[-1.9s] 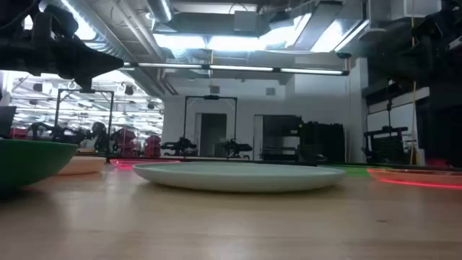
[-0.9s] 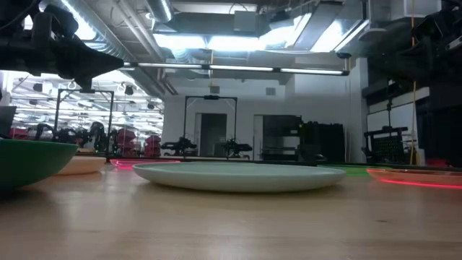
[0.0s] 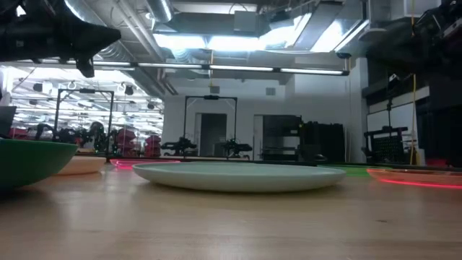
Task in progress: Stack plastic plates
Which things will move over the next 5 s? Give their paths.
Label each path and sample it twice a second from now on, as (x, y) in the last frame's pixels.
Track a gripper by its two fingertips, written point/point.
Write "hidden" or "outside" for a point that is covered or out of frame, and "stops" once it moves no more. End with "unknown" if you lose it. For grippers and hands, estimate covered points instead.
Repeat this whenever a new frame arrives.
dark green plate: (29, 162) (29, 162) (29, 162) (29, 162) (29, 162) (29, 162) (23, 161) (19, 163) (17, 165) (47, 130) (63, 122)
robot's left gripper: (121, 34)/(121, 34) (125, 29)/(125, 28) (127, 23)/(127, 23) (123, 13)/(123, 13) (125, 18)/(125, 18) stops
robot's right gripper: (369, 49)/(369, 49) (353, 47)/(353, 47) (297, 51)/(297, 51) (224, 65)/(224, 65) (159, 80)/(160, 83) (99, 97)/(112, 111) (56, 118)/(75, 132) (49, 135)/(70, 146) (34, 149)/(58, 161) (39, 157)/(47, 161) (41, 154)/(41, 154)

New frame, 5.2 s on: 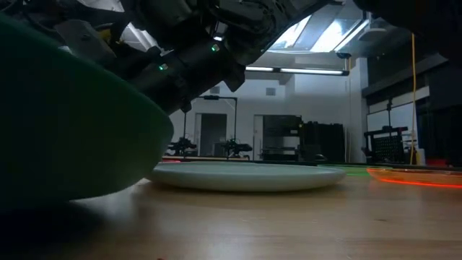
dark green plate: (65, 126) (69, 160) (87, 132) (111, 108) (167, 106) (226, 120) (238, 141) (245, 156) stops
robot's left gripper: (126, 17)/(126, 17) (126, 17)/(126, 17) (126, 17)/(126, 17) (126, 17)/(126, 17) (126, 17)/(126, 17) (126, 17)/(126, 17) (126, 17)/(126, 17) (126, 17)/(126, 17) (125, 16)/(125, 16) (133, 15)/(133, 15) (150, 11)/(150, 11)
robot's right gripper: (48, 152)/(48, 152) (61, 94)/(61, 94) (104, 98)/(104, 98) (135, 73)/(135, 73) (205, 72)/(205, 72) (236, 98)/(236, 98) (249, 126)/(249, 126) (250, 137)/(250, 137) (257, 125)/(258, 128) (315, 65)/(312, 71) (403, 79)/(389, 85)

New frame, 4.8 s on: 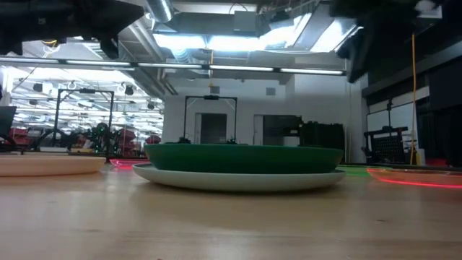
opaque magenta plate: hidden hidden hidden hidden hidden (450, 165) (417, 114) (369, 77) (266, 94) (249, 124) (240, 142)
robot's left gripper: (144, 11)/(144, 11) (151, 13)/(151, 13) (152, 15)/(152, 15) (152, 15)/(152, 15) (152, 17)/(152, 17) stops
robot's right gripper: (363, 69)/(355, 75) (461, 112)/(438, 116) outside outside outside outside (443, 124)/(443, 125) (340, 92)/(340, 92) (284, 91)/(284, 91) (271, 125)/(271, 125) (269, 141)/(270, 142)

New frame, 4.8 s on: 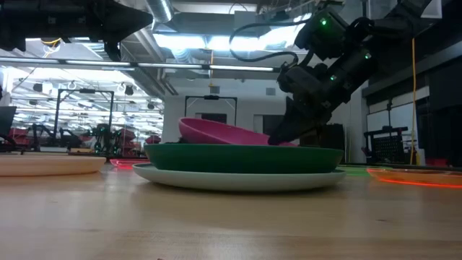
peach plate: (48, 165) (48, 165) (48, 165) (48, 165) (48, 165) (48, 165) (48, 165) (48, 165) (48, 165) (52, 165) (80, 151)
robot's left gripper: (153, 19)/(153, 19) (153, 16)/(153, 15) outside (193, 3)/(193, 3) (156, 17)/(156, 16) (158, 22)/(157, 20) (109, 93)/(111, 87) (84, 132)/(87, 132) (76, 157)/(79, 161) (73, 169)/(75, 173) (67, 166)/(67, 167)
robot's right gripper: (271, 138)/(271, 138) (265, 144)/(268, 146) (273, 79)/(271, 84) (325, 47)/(312, 54) (393, 16)/(364, 28) (361, 37)/(342, 44) (344, 71)/(331, 75) stops

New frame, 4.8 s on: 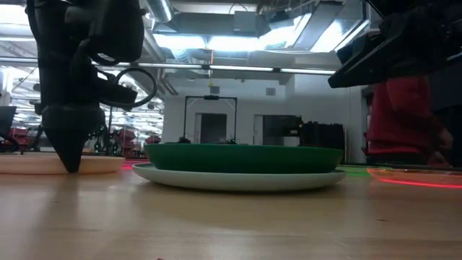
peach plate: (59, 164) (110, 131) (161, 98) (214, 83) (234, 112) (236, 121) (232, 136) hidden hidden hidden hidden
robot's left gripper: (74, 170)/(74, 170) (81, 130)/(81, 131) (151, 84)/(150, 84) (215, 60)/(214, 60) (232, 103)/(232, 103) (229, 113)/(229, 112) (223, 122)/(222, 122) (199, 91)/(195, 87) (174, 64)/(169, 61) (147, 104)/(146, 103) (128, 142)/(126, 145)
robot's right gripper: (345, 74)/(332, 78) (346, 76)/(333, 80) (346, 76)/(333, 80) (348, 80)/(334, 84) (371, 60)/(355, 67) (388, 49)/(369, 57) (387, 50)/(369, 57) (387, 49)/(369, 57) (387, 49)/(369, 57) (381, 51)/(365, 58) (381, 51)/(365, 58)

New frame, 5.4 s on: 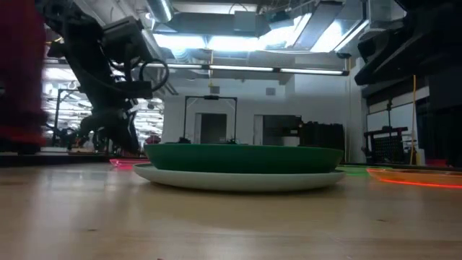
translucent neon pink plate: (144, 164) (144, 164) (144, 164) (144, 164) (144, 164) (144, 163) (157, 154) (198, 103) (218, 98) (229, 118) hidden
robot's left gripper: (138, 148)/(136, 152) (136, 155)/(135, 158) (135, 157)/(134, 160) (135, 160)/(133, 164) (140, 162)/(138, 166) (139, 166)/(139, 166) (157, 149)/(157, 149) (190, 92)/(190, 92) (205, 63)/(205, 63) (219, 119)/(219, 119) (219, 124)/(218, 124)
robot's right gripper: (376, 72)/(360, 75) (371, 72)/(356, 76) (371, 72)/(356, 75) (369, 71)/(355, 75) (367, 72)/(353, 75) (367, 72)/(353, 75) (366, 68)/(352, 72) stops

